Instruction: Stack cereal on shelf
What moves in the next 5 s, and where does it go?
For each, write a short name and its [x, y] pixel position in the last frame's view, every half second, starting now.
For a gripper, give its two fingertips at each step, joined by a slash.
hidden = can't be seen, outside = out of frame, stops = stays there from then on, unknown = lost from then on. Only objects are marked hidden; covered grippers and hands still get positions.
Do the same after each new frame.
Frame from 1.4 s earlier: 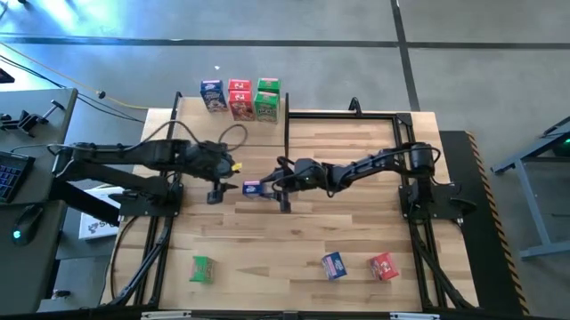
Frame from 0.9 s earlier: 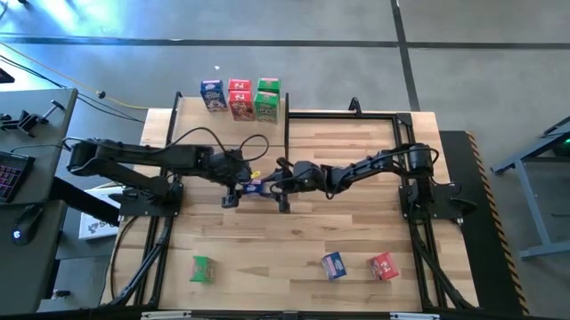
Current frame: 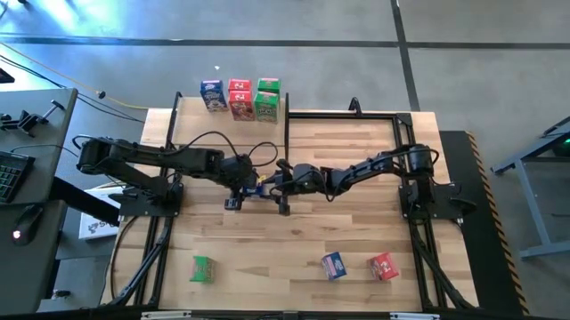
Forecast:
blue cereal box: [253, 189] [240, 169] [228, 149] [218, 124] [216, 110] stops
robot's left gripper: [253, 181]/[251, 195] [247, 182]/[245, 190] [223, 151]/[222, 161] [207, 121]/[207, 130] [208, 108]/[209, 118] [208, 101]/[209, 115] [205, 94]/[207, 108] [196, 94]/[200, 106] [213, 123]/[213, 123] [217, 126]/[217, 126] [214, 117]/[214, 117]
robot's right gripper: [260, 196]/[261, 185] [260, 195]/[261, 184] [273, 201]/[273, 189] [274, 206]/[274, 193] [274, 206]/[274, 193] [274, 206]/[274, 194] [274, 206]/[274, 194] [272, 208]/[272, 198] [270, 200]/[270, 199] [282, 197]/[282, 197] [284, 197]/[284, 197]

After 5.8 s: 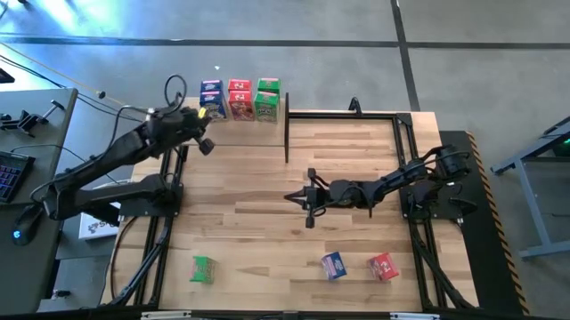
blue cereal box: [334, 266] [334, 266] [334, 266] [334, 266] [334, 266] [334, 266] [334, 265] [334, 262] [332, 260] [330, 259] [326, 253]
robot's left gripper: [211, 118]/[212, 118] [236, 150]/[236, 150] [248, 172]/[248, 172] stops
robot's right gripper: [284, 198]/[284, 198] [299, 202]/[299, 202] [320, 234]/[323, 227] [335, 261]/[342, 247] [340, 270]/[349, 259] [334, 274]/[344, 263] [331, 265]/[343, 252] [331, 267]/[346, 257] [326, 262]/[343, 254] [326, 259]/[337, 252] [305, 238]/[312, 226]

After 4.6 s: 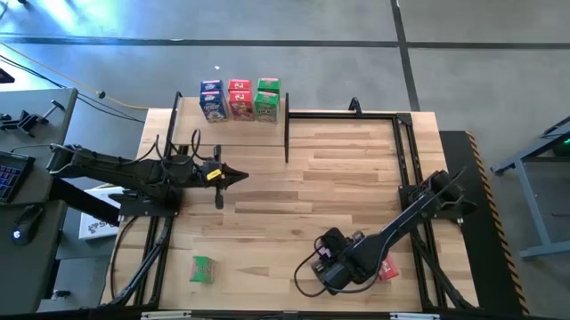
blue cereal box: [325, 258] [327, 251] [327, 250] [327, 250] [327, 249] [326, 249] [310, 237] [277, 214] [259, 194] [252, 188] [250, 189]
robot's left gripper: [249, 176]/[249, 176] [248, 176]/[248, 176] [247, 177]/[247, 177] [247, 177]/[247, 177] [247, 177]/[247, 177] [247, 178]/[247, 178] [247, 177]/[247, 177] [246, 178]/[246, 178] [240, 171]/[240, 171] stops
robot's right gripper: [325, 257]/[335, 250] [296, 226]/[302, 213] [326, 256]/[333, 243] [332, 260]/[343, 244] [329, 255]/[341, 240] [328, 255]/[336, 244] [321, 247]/[325, 238] [273, 207]/[273, 197] [259, 188]/[258, 179] [257, 188]/[256, 179] [254, 193]/[254, 178]

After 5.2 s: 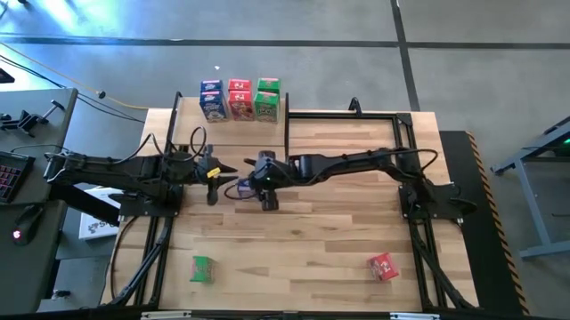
blue cereal box: [249, 189] [249, 189] [249, 189] [249, 189] [249, 189] [234, 180] [220, 142] [216, 128] [215, 122] [214, 118] [213, 117]
robot's left gripper: [238, 171]/[238, 177] [242, 180]/[242, 185] [240, 179]/[240, 192] [250, 177]/[248, 194] [248, 179]/[246, 192] [233, 176]/[232, 184] [212, 134]/[212, 143] [207, 116]/[207, 125] [207, 110]/[207, 124] [204, 105]/[205, 120] [218, 132]/[219, 139]
robot's right gripper: [253, 191]/[252, 176] [272, 197]/[272, 196] [289, 199]/[290, 198] [291, 200]/[291, 200] [291, 201]/[291, 201] [292, 203]/[292, 203] [292, 203]/[292, 203] [292, 207]/[292, 207] stops

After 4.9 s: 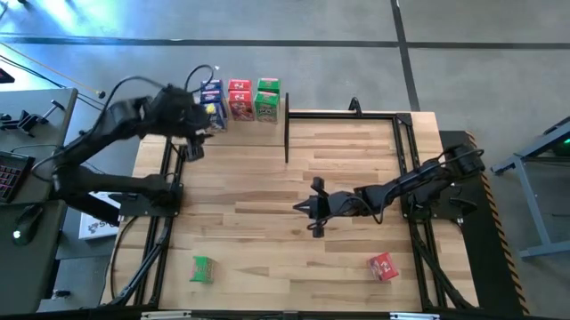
red cereal box: [384, 267] [384, 267] [384, 267] [384, 267] hidden hidden hidden [299, 217] [283, 209] [267, 201] [260, 198]
robot's left gripper: [211, 125]/[213, 134] [243, 158]/[243, 158] [249, 183]/[249, 183] [247, 186]/[247, 186] [247, 186]/[247, 186] [248, 187]/[248, 187] [246, 183]/[246, 183] [245, 182]/[245, 182] [245, 183]/[245, 183] [245, 184]/[245, 186] [246, 188]/[246, 188]
robot's right gripper: [293, 207]/[293, 207] [283, 213]/[283, 213] [285, 221]/[285, 221] [335, 239]/[335, 237] [373, 270]/[386, 259] [378, 274]/[394, 266] [370, 268]/[376, 264] [306, 223]/[309, 215] [270, 201]/[271, 193] [260, 204]/[260, 189] [275, 207]/[274, 204]

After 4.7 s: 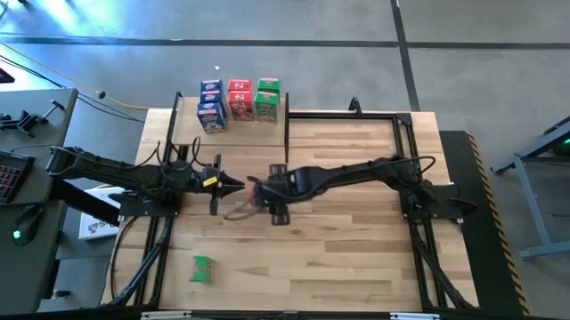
red cereal box: [260, 197] [260, 198] [261, 198] [261, 198] [258, 187] [253, 170] [246, 134] [242, 123] [240, 122] stops
robot's left gripper: [245, 185]/[245, 188] [245, 190]/[245, 190] [252, 189]/[250, 200] [262, 184]/[258, 201] [261, 189]/[257, 202] [251, 173]/[249, 182] [242, 121]/[242, 130] [235, 116]/[235, 126] [233, 111]/[234, 125] [234, 106]/[234, 118] [235, 105]/[236, 116]
robot's right gripper: [268, 204]/[268, 190] [274, 216]/[274, 215] [290, 222]/[290, 222] [292, 223]/[292, 223] [292, 223]/[292, 223] [292, 224]/[292, 224] [293, 229]/[293, 229] stops

